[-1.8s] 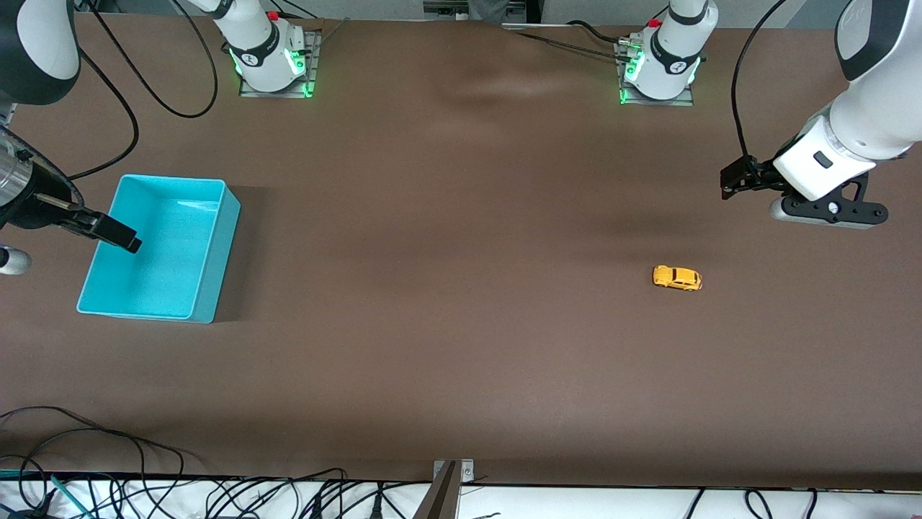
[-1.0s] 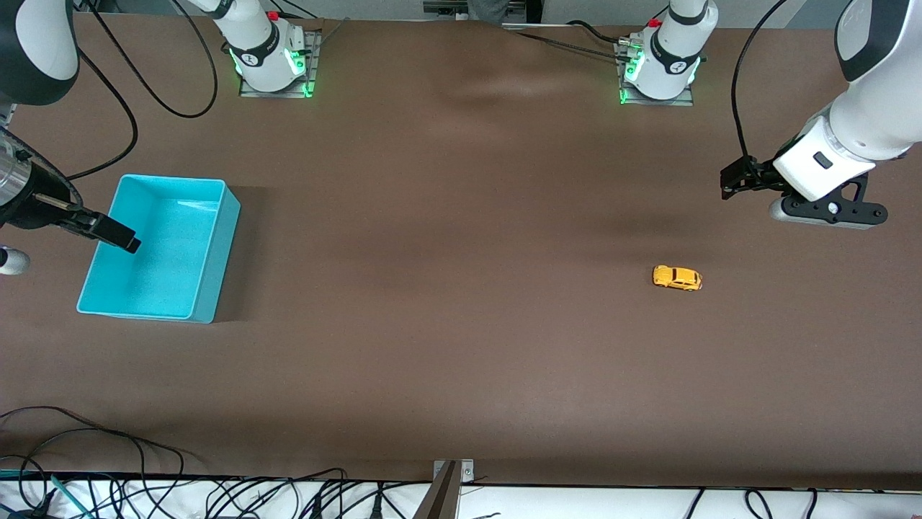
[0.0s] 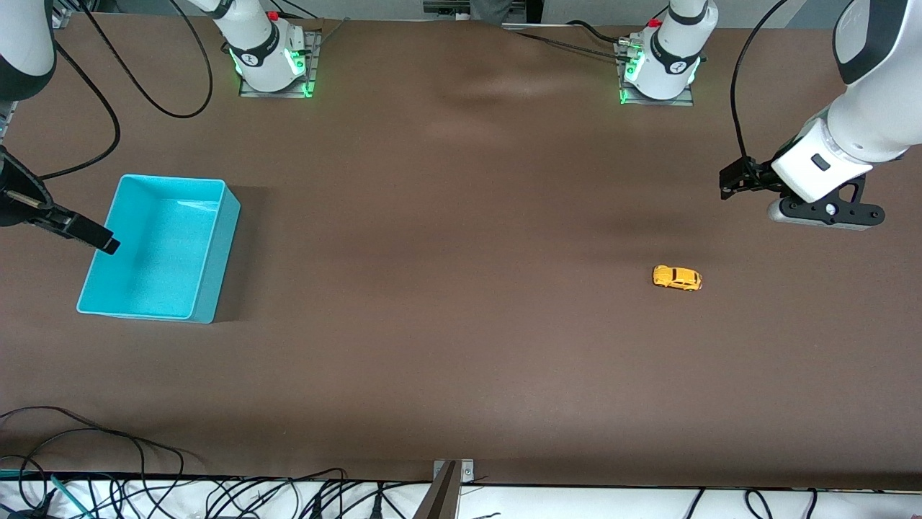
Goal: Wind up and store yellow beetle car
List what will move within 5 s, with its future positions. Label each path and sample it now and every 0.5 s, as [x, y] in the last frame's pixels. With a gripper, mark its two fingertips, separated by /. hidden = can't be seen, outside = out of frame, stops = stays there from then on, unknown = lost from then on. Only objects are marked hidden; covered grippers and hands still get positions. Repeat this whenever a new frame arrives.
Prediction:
robot's left gripper: [725, 193]/[779, 199] [725, 193]/[779, 199] [725, 193]/[779, 199] [724, 193]/[778, 199] [722, 196]/[775, 201] [722, 191]/[770, 205] [714, 196]/[754, 222] [709, 208]/[739, 242] [699, 241]/[715, 279] [687, 258]/[693, 294] [681, 260]/[684, 295]
robot's right gripper: [65, 229]/[114, 248] [80, 235]/[131, 249] stops

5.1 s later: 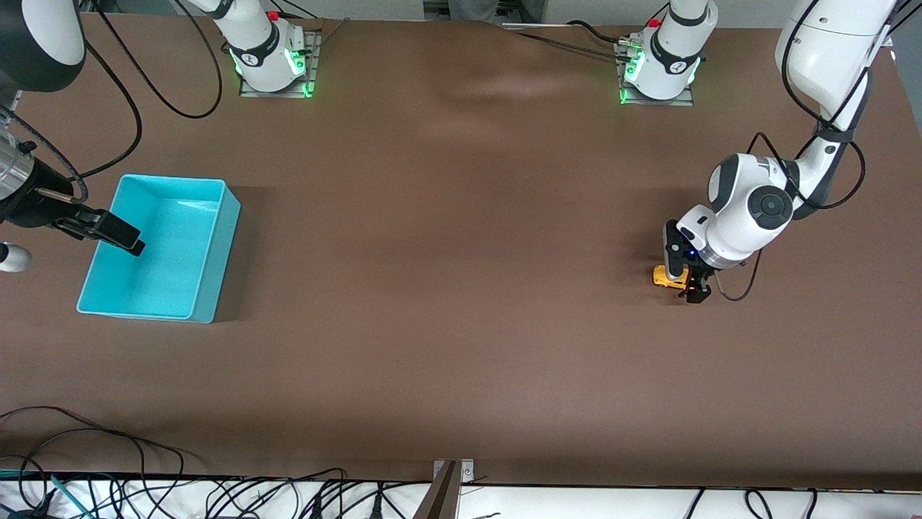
yellow beetle toy car: [677, 278] [677, 278] [678, 278] [688, 278] [719, 277] [742, 277] [757, 276] stops
robot's left gripper: [680, 260]/[683, 295] [678, 264]/[680, 290] [679, 269]/[681, 286] [685, 269]/[687, 285] [720, 268]/[723, 285] [745, 268]/[748, 284] [763, 268]/[766, 284] stops

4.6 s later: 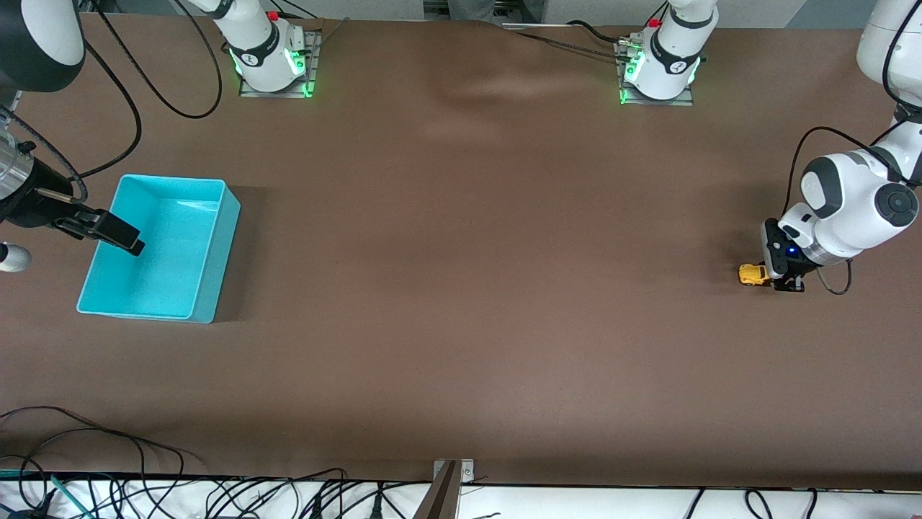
yellow beetle toy car: [762, 275] [764, 275] [766, 274] [768, 274] [759, 263] [676, 258] [532, 259] [362, 264] [267, 267] stops
robot's left gripper: [765, 267]/[768, 284] [768, 267]/[771, 284] [769, 267]/[772, 284] [771, 267]/[773, 284] [755, 247]/[758, 280] [754, 246]/[754, 281] [767, 241]/[766, 278] [768, 242]/[769, 280] [787, 238]/[795, 279] [781, 215]/[815, 255] [753, 197]/[805, 222]
robot's right gripper: [87, 235]/[138, 249] [87, 235]/[138, 249] [87, 235]/[138, 249] [87, 235]/[137, 249] [87, 235]/[137, 249] [87, 235]/[137, 249] [87, 235]/[137, 249] [87, 235]/[137, 249] [87, 239]/[142, 244] [128, 249]/[182, 227] [188, 230]/[227, 194]

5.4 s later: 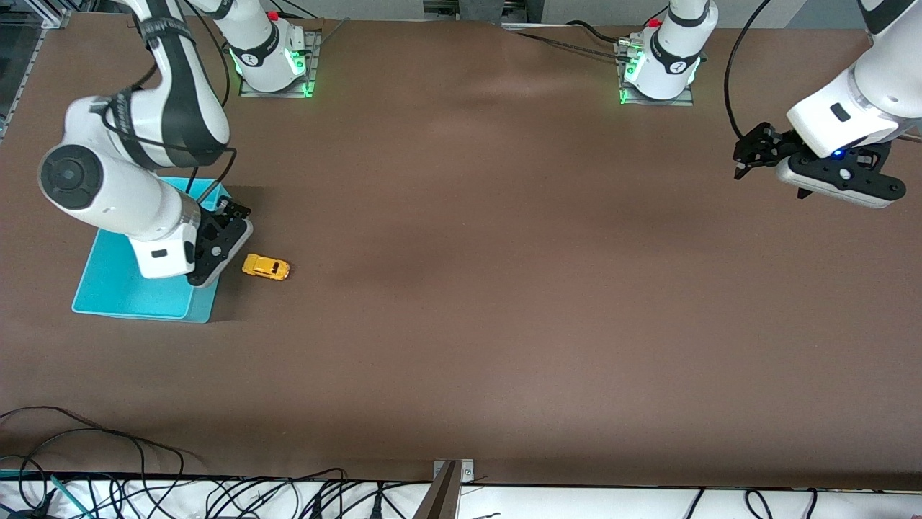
yellow beetle toy car: [267, 267] [267, 267] [267, 267] [267, 267] [267, 267] [267, 267] [267, 267] [267, 267] [263, 264] [238, 253] [184, 244]
robot's left gripper: [739, 175]/[797, 192] [732, 173]/[788, 189] [737, 176]/[793, 190] [739, 175]/[796, 189] [746, 177]/[802, 190] [754, 179]/[810, 191] [757, 182]/[812, 193] [754, 182]/[810, 194] [753, 182]/[808, 194] stops
robot's right gripper: [216, 265]/[245, 228] [227, 273]/[248, 236] [235, 270]/[254, 236] [243, 273]/[261, 239] [247, 276]/[265, 243] [246, 283]/[264, 251] [248, 283]/[265, 251] [259, 280]/[273, 252] [262, 276]/[269, 260] [231, 251]/[240, 232] [161, 234]/[172, 216]

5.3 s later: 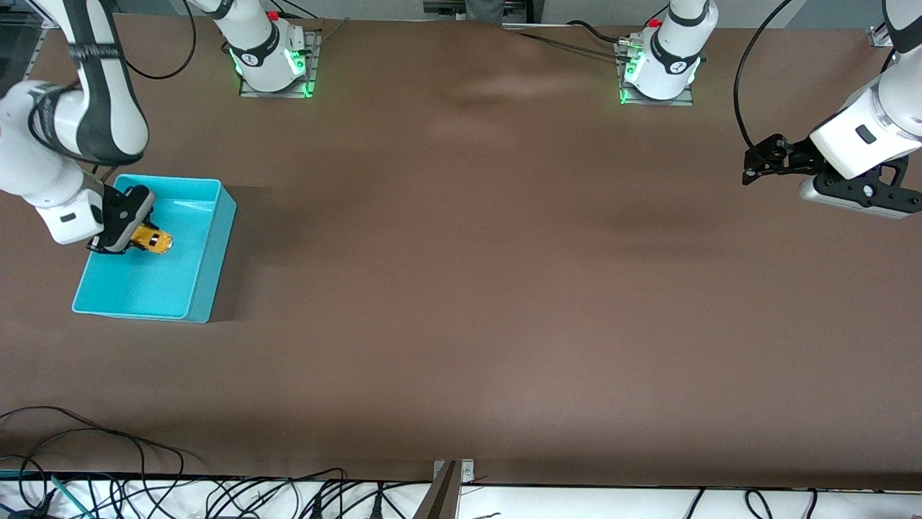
yellow beetle toy car: [148, 238] [156, 251] [166, 252] [176, 254] stops
robot's right gripper: [143, 247]/[154, 230] [149, 258]/[160, 242] [167, 259]/[178, 244] [170, 263]/[182, 245] [166, 267]/[181, 238] [108, 271]/[139, 236] [49, 286]/[106, 264] [68, 288]/[122, 279] [79, 276]/[133, 271] [82, 257]/[135, 256] [85, 252]/[140, 251]

